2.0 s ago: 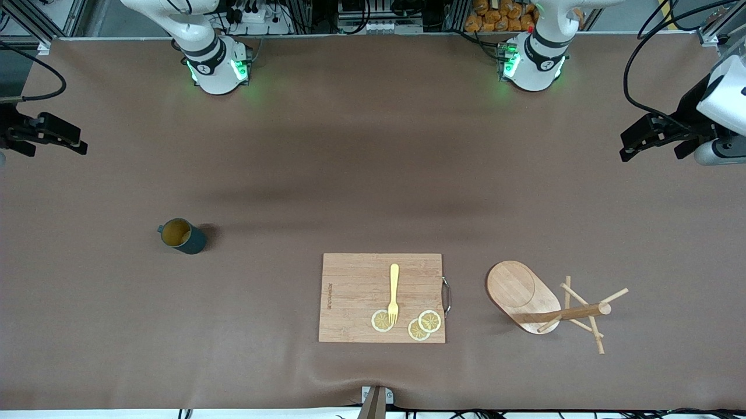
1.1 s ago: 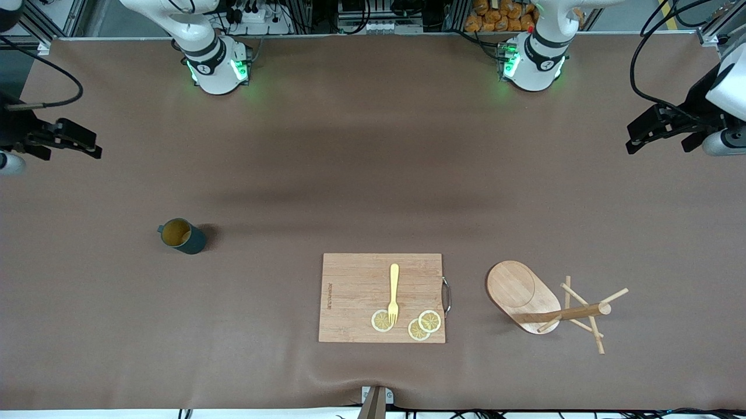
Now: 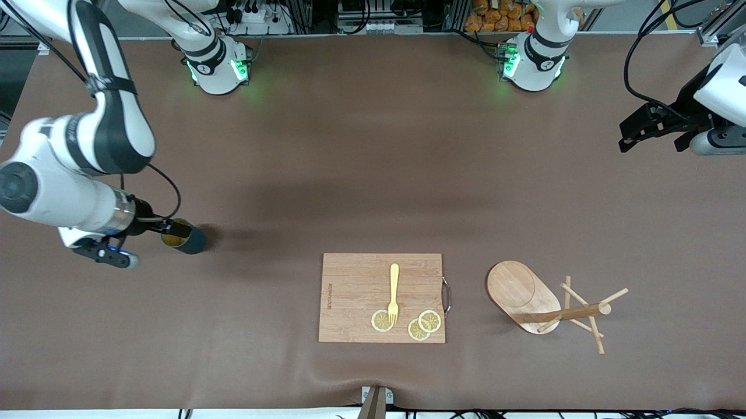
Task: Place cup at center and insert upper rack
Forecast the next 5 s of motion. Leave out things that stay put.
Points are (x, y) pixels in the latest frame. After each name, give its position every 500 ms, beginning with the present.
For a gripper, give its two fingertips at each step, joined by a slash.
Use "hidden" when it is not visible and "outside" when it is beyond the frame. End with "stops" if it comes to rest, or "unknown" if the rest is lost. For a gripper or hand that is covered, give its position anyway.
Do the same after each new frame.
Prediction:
dark teal mug: (182, 236) (182, 236) (182, 236) (184, 235) (185, 233) (210, 222) (286, 188) (338, 162) (361, 153) (372, 153) (382, 153)
robot's left gripper: (623, 149)/(674, 147) (619, 148)/(670, 147) (616, 148)/(667, 148) (614, 148)/(665, 148) (613, 148)/(664, 148) (612, 149)/(663, 149) (612, 149)/(663, 149) (613, 149)/(664, 149) (613, 149)/(664, 149) (612, 149)/(663, 149) (607, 148)/(658, 149)
robot's right gripper: (153, 222)/(186, 232) (162, 229)/(194, 238) (171, 235)/(201, 244) (186, 239)/(198, 243) (189, 241)/(190, 241) (214, 227)/(215, 227) (295, 192)/(296, 193) (353, 158)/(354, 159) (379, 153)/(380, 153) (387, 153)/(388, 154) (390, 155)/(391, 156)

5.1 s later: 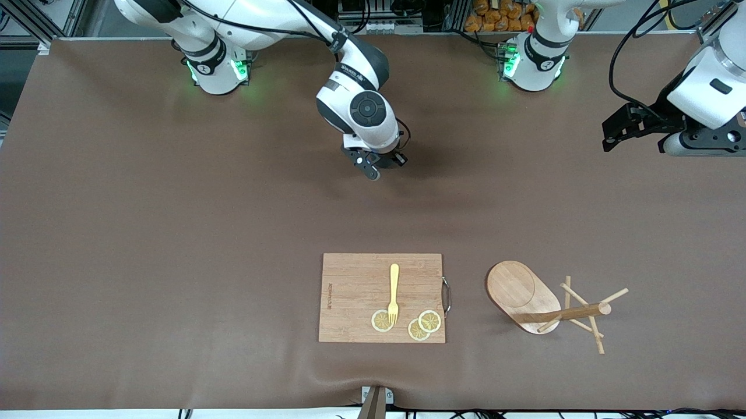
robot's left gripper: (606, 148)/(657, 149) (605, 148)/(656, 149) (603, 149)/(654, 150) (583, 148)/(632, 146) (519, 133)/(564, 123) (445, 126)/(486, 111) (384, 118)/(418, 98) (350, 127)/(377, 104) (346, 141)/(365, 118) (348, 142)/(366, 119) (354, 148)/(370, 126)
robot's right gripper: (391, 154)/(392, 155) (389, 154)/(396, 161) (382, 154)/(403, 175) (324, 182)/(353, 200) (189, 205)/(227, 214) (78, 177)/(123, 176) (59, 162)/(107, 160) (22, 164)/(70, 162) stops

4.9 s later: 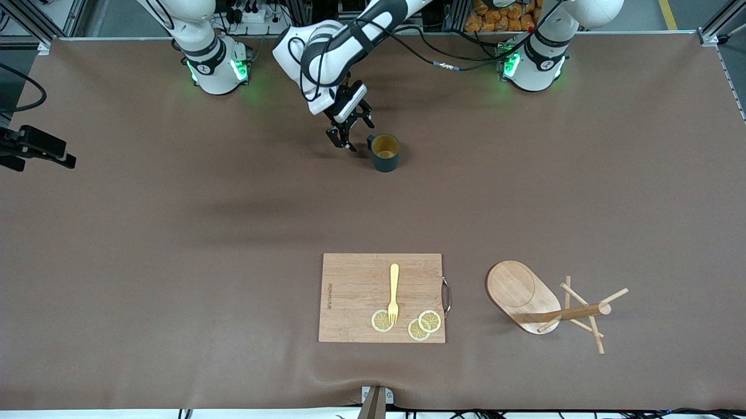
dark teal mug: (384, 152) (384, 152) (384, 152) (384, 153) (390, 160) (396, 166) (403, 174) (427, 191) (452, 209) (465, 219) (473, 225)
robot's left gripper: (354, 148)/(370, 127) (360, 150)/(373, 128) (366, 156)/(378, 135) (369, 153)/(376, 141) (369, 150)/(371, 145) (370, 162)/(373, 156) (380, 166)/(384, 160) (398, 183)/(401, 175) (426, 196)/(428, 188) (455, 210)/(458, 202) (468, 217)/(471, 208)

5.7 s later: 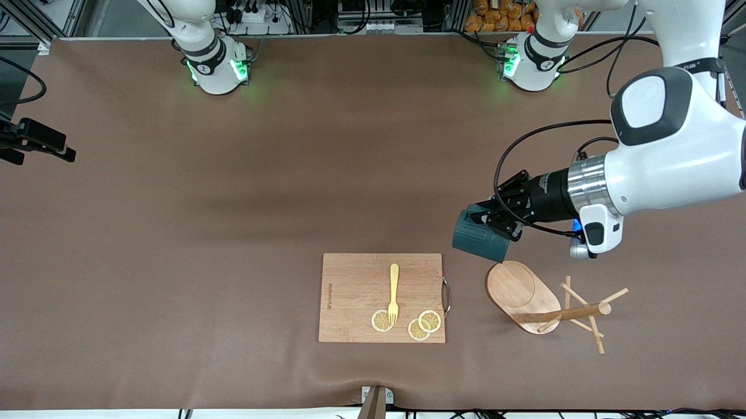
dark teal mug: (483, 234) (507, 238) (517, 248) (526, 258) (535, 266) (543, 272) (558, 282) (563, 292) stops
robot's left gripper: (473, 218)/(475, 209) (505, 223)/(507, 214) (525, 234)/(526, 225) (539, 246)/(539, 237) (543, 254)/(543, 245) (556, 261)/(554, 252) (569, 271)/(567, 263) (575, 282)/(572, 273) (574, 286)/(571, 277) (570, 288)/(566, 277) (581, 303)/(567, 266)

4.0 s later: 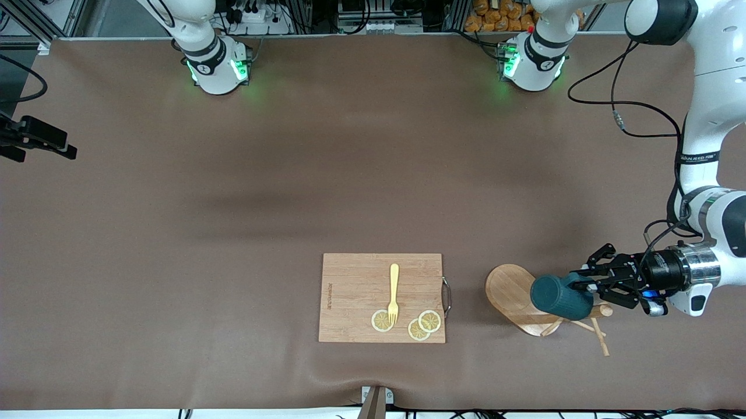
robot's left gripper: (574, 286)/(570, 277) (570, 289)/(566, 277) (582, 303)/(567, 265) (589, 298)/(575, 258) (596, 282)/(586, 243) (574, 253)/(579, 220) (564, 222)/(580, 194) (537, 194)/(571, 173) (535, 192)/(573, 173) (559, 188)/(602, 175) (615, 170)/(667, 165)

